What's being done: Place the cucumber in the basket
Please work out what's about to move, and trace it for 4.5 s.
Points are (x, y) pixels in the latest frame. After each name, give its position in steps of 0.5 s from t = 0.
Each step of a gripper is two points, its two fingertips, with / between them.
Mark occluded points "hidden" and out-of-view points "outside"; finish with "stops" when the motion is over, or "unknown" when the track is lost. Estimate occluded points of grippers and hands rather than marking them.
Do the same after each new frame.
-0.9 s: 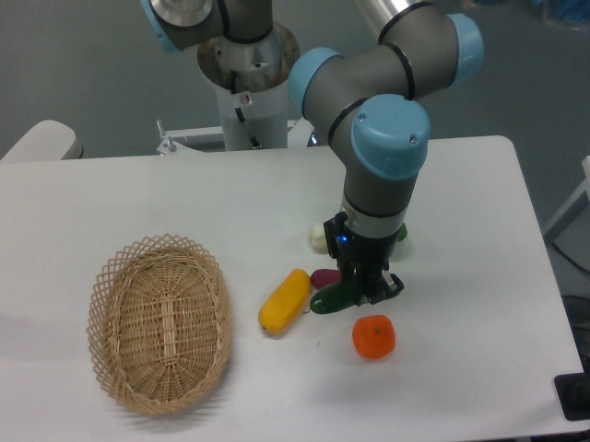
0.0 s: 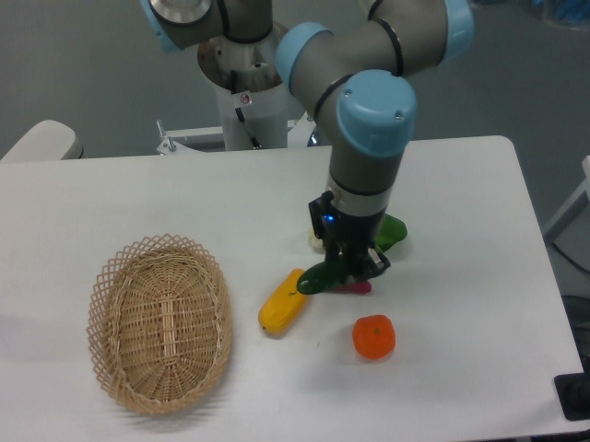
dark green cucumber: (339, 270) (261, 273) (201, 281) (164, 294) (143, 305) (144, 310) (141, 319) stops
gripper: (347, 277)/(339, 267) (268, 277)/(258, 270) (189, 283)/(177, 279) (154, 304)/(142, 301) (148, 308)/(135, 305) (150, 313)/(137, 310) (161, 320)/(116, 308) (213, 335)/(162, 321) (317, 323)/(267, 296) (391, 307)/(349, 268)

